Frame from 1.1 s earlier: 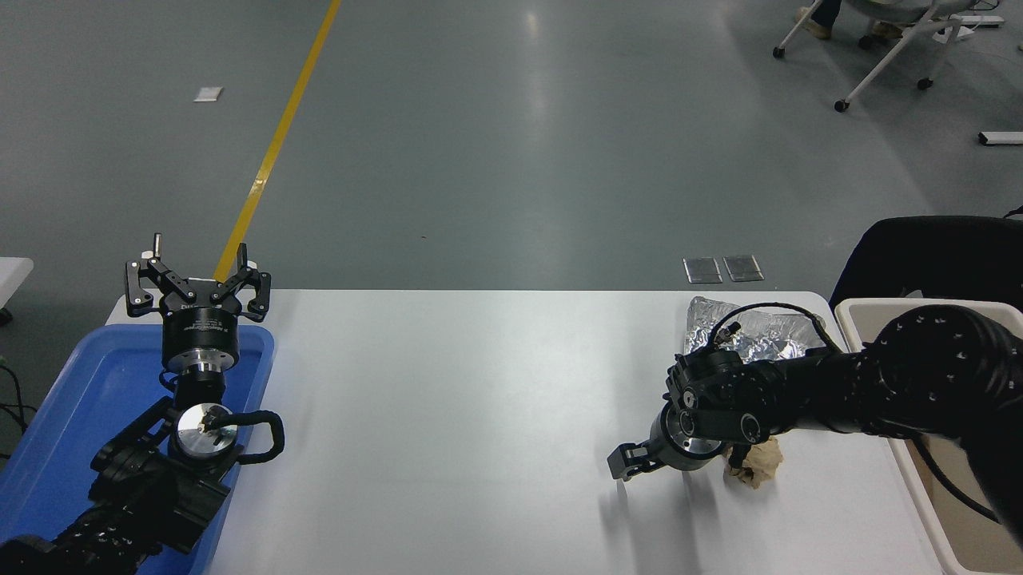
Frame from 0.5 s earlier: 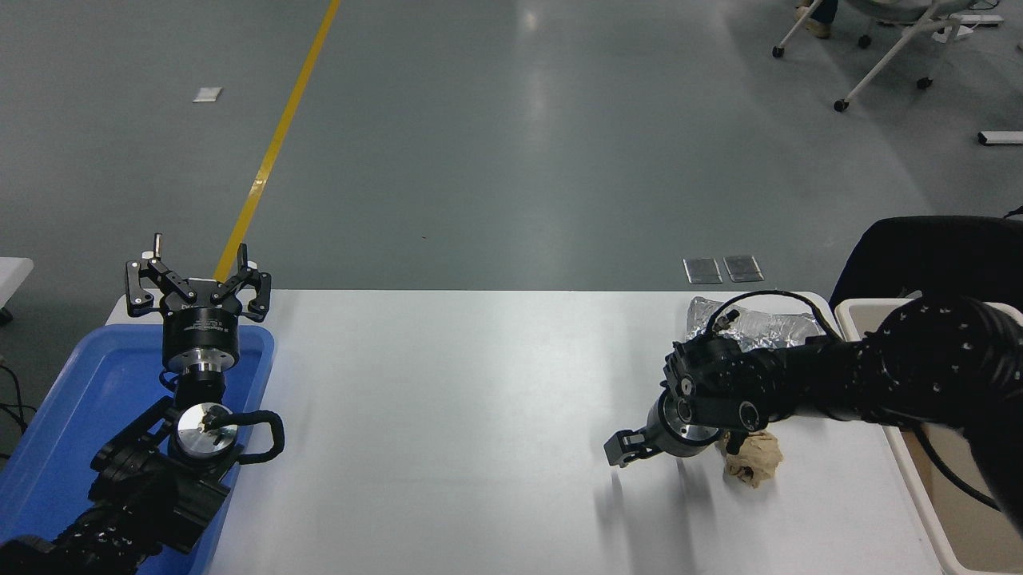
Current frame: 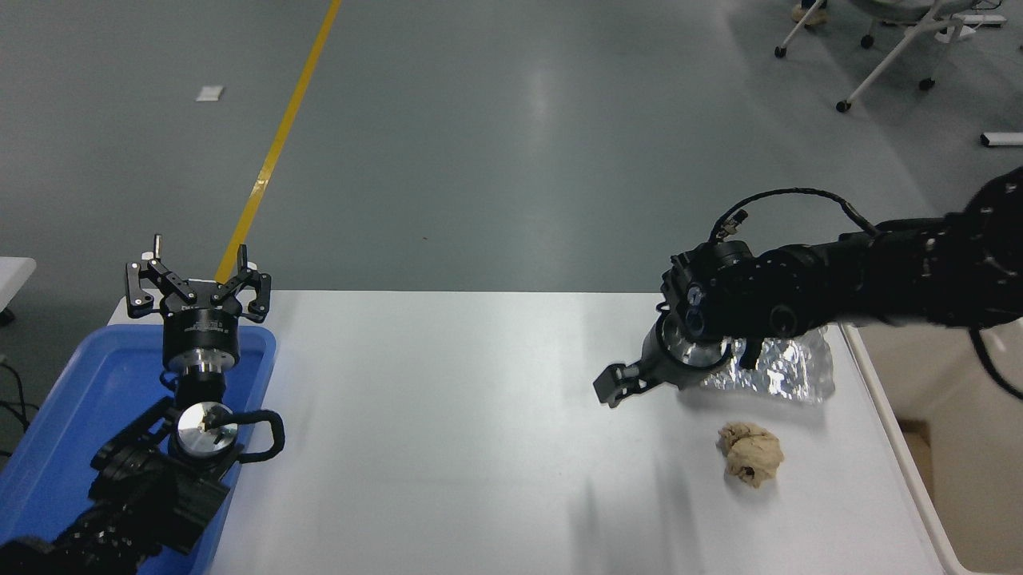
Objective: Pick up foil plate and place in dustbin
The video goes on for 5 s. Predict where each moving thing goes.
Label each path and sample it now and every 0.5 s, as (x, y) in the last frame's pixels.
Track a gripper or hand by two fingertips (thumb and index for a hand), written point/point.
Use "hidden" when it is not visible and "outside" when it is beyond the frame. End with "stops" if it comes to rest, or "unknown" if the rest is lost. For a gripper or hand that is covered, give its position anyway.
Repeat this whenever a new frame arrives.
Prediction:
crinkled foil plate: (754, 350) (754, 350) (754, 350) (754, 350) (754, 350) (754, 350) (750, 343) (773, 282) (829, 192) (935, 148) (1018, 217)
robot's right gripper: (625, 390)/(688, 373) (733, 243)/(808, 238) (838, 193)/(919, 197) (851, 274)/(924, 284) (809, 348)/(873, 364) (817, 367)/(837, 373) (827, 369)/(827, 369) (854, 304)/(854, 304) (928, 155)/(928, 155) outside outside

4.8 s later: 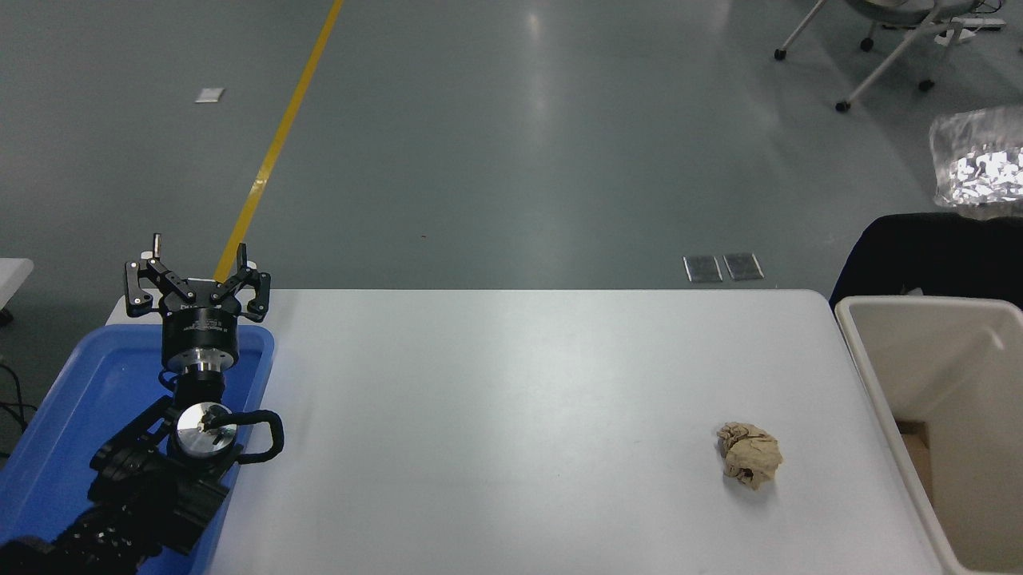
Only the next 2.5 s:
crinkled foil plate: (1017, 158) (1019, 297) (991, 387) hidden hidden hidden
human hand on the left: outside outside outside (957, 294)/(961, 300) (915, 281)/(914, 292) (880, 268)/(880, 282)
robot's right gripper: outside outside outside outside (973, 208)/outside (746, 231)/(825, 229)

